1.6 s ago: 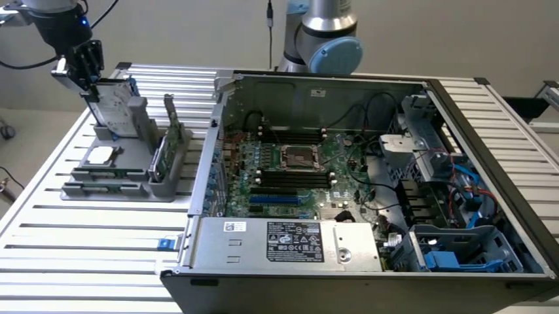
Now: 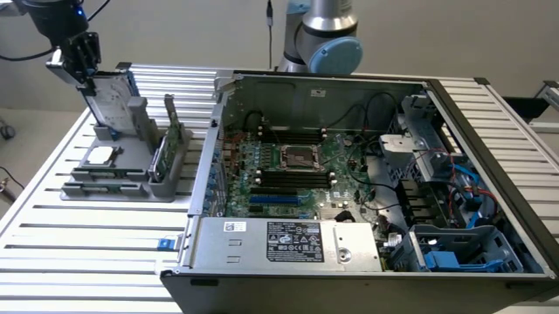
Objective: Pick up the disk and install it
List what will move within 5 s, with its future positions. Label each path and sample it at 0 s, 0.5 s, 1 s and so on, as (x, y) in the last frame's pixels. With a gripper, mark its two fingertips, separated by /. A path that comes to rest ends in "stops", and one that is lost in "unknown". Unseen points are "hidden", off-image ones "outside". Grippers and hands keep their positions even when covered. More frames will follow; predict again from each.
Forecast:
hard disk in blue caddy: (114, 101) (111, 92) (109, 82) (107, 73) (104, 64) (108, 57) (112, 50) (117, 44) (124, 40) (136, 41) (148, 41)
gripper: (98, 90)/(93, 97) (94, 82)/(89, 89) (89, 72)/(84, 79) (84, 62)/(79, 68) (83, 51)/(78, 57) (85, 40)/(80, 46) (87, 31)/(82, 38) (91, 25)/(86, 31) (102, 22)/(97, 29) (113, 21)/(109, 28) (127, 23)/(122, 29)

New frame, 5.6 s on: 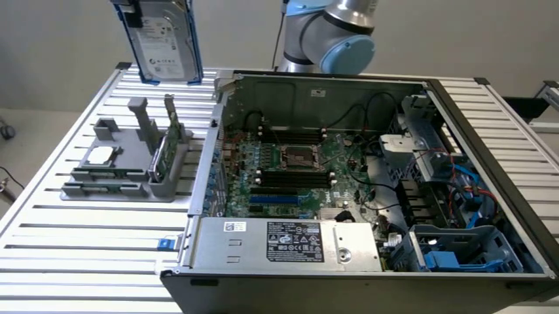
hard disk in blue caddy: (162, 42) (175, 43) (187, 44) (201, 44) (214, 44) (227, 42) (238, 40) (248, 38) (257, 37) (269, 37) (279, 39)
gripper: (143, 24)/(139, 31) (156, 25)/(153, 32) (170, 26)/(167, 33) (183, 27)/(181, 34) (197, 27)/(195, 34) (210, 25)/(208, 32) (220, 22)/(218, 29) (228, 19)/(226, 26) (237, 18)/(236, 25) (248, 17)/(248, 24) (259, 18)/(259, 25)

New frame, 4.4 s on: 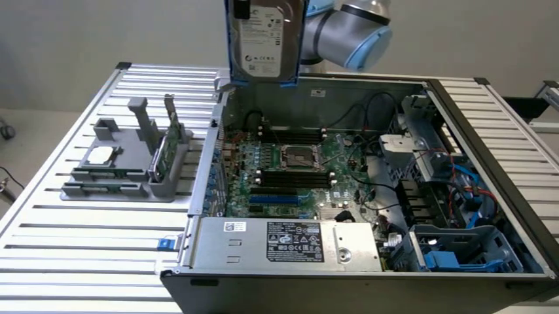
hard disk in blue caddy: (266, 37) (277, 38) (286, 41) (291, 45) (296, 48) (302, 52) (315, 57) (328, 61) (342, 65) (359, 70) (375, 74)
gripper: (246, 17)/(245, 24) (257, 17)/(257, 25) (266, 20)/(266, 28) (274, 24)/(274, 32) (278, 29)/(279, 37) (281, 34)/(281, 43) (292, 39)/(293, 48) (304, 44)/(306, 54) (318, 50)/(321, 60) (334, 54)/(337, 65) (350, 59)/(355, 70)

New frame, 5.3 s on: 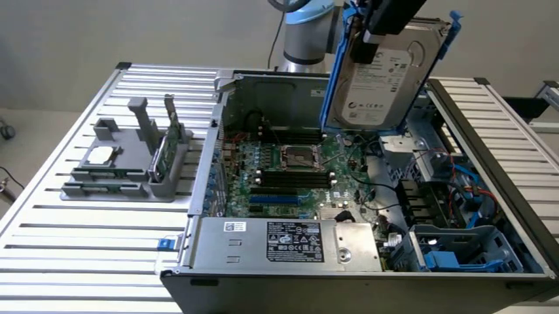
hard disk in blue caddy: (384, 77) (396, 82) (409, 88) (422, 96) (434, 103) (447, 111) (462, 119) (477, 127) (492, 135) (508, 144) (522, 153)
gripper: (359, 61)/(364, 73) (370, 66)/(375, 79) (379, 73)/(385, 86) (390, 80)/(397, 94) (402, 88)/(409, 102) (414, 96)/(422, 111) (428, 104)/(437, 120) (443, 112)/(453, 129) (459, 120)/(469, 139) (476, 129)/(488, 148) (492, 137)/(505, 157)

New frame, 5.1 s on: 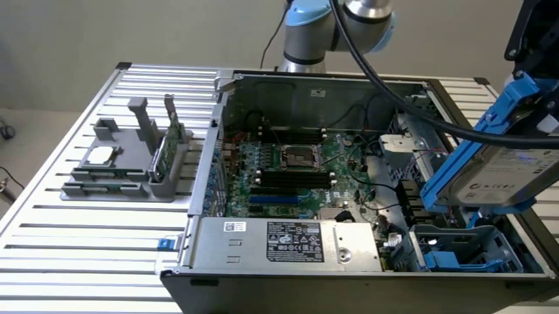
hard disk in blue caddy: (524, 154) (533, 166) (537, 174) (532, 180) (526, 185) (520, 191) (514, 196) (510, 200) (508, 202) (505, 204) (503, 206)
gripper: (494, 139)/(507, 160) (503, 152)/(517, 173) (507, 160)/(520, 180) (500, 166)/(513, 186) (494, 171)/(507, 192) (489, 177)/(500, 197) (484, 183)/(495, 203) (479, 188)/(490, 208) (477, 191)/(487, 210) stops

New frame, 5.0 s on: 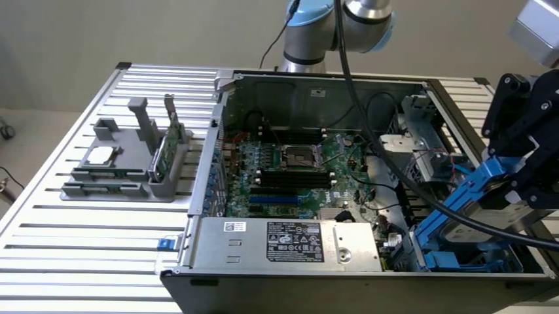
hard disk in blue caddy: (503, 206) (502, 206) (500, 206) (499, 207) (497, 208) (494, 211) (491, 214) (488, 217) (485, 221) (480, 225) (475, 229)
gripper: (474, 193)/(484, 212) (472, 193)/(482, 212) (470, 192)/(480, 211) (468, 192)/(478, 211) (466, 194)/(476, 212) (464, 196)/(473, 215) (461, 200)/(469, 218) (457, 204)/(466, 222) (454, 208)/(462, 226) (449, 212)/(457, 230) (444, 216)/(452, 233)

